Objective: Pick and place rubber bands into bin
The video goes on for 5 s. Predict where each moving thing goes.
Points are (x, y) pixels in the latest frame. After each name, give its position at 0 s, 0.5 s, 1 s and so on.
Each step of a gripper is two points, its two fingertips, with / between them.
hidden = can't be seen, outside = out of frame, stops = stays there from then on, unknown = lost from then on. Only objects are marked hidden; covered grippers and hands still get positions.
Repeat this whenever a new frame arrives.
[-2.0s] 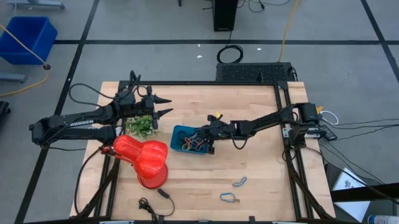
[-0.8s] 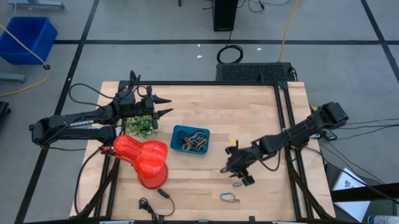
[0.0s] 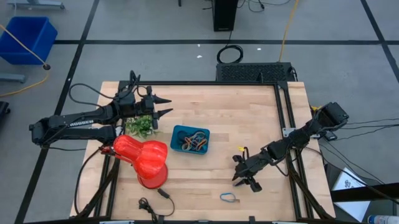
light blue rubber band: hidden hidden (240, 182) (240, 182) (240, 182) (240, 182) (240, 182) (240, 182) hidden hidden (201, 132)
robot's right gripper: (235, 186)/(233, 181) (235, 185)/(232, 180) (237, 185)/(234, 180) (236, 186)/(234, 181) (232, 189)/(230, 184) (233, 188)/(231, 184) (234, 188)/(232, 183) (236, 185)/(234, 182) (235, 183)/(235, 183) (223, 161)/(223, 161) (210, 130)/(210, 130)

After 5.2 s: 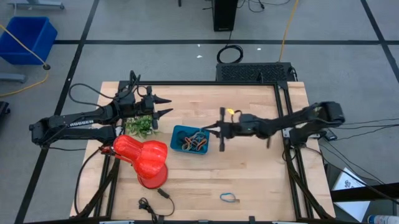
light blue rubber band: (201, 132) (198, 135) (196, 138) (195, 140) (196, 142) stops
robot's right gripper: (202, 128)/(202, 128) (192, 138)/(192, 138) (192, 140)/(192, 139) (192, 138)/(193, 134) (203, 152)/(202, 144) (218, 184)/(215, 175) (224, 196)/(221, 187) (221, 199)/(218, 191) (222, 200)/(220, 194) (224, 199)/(223, 196) (224, 200)/(224, 198)

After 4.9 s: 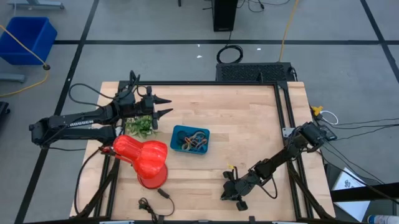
blue rubber band: (227, 197) hidden hidden (201, 142) stops
robot's left gripper: (172, 101)/(173, 109) (172, 101)/(173, 109) (172, 101)/(173, 109) (172, 101)/(173, 109) (172, 101)/(173, 109) (172, 101)/(173, 109) (172, 101)/(173, 109) (160, 101)/(162, 108) (151, 100)/(154, 106) (152, 102)/(155, 107) (153, 103)/(156, 109)
robot's right gripper: (224, 200)/(224, 198) (224, 199)/(224, 199) (217, 174)/(217, 174) (199, 138)/(199, 138) (195, 138)/(195, 138) (195, 139)/(195, 137) (200, 140)/(199, 132) (236, 136)/(235, 128) (252, 134)/(251, 126) (254, 127)/(254, 120) (252, 129)/(252, 121)

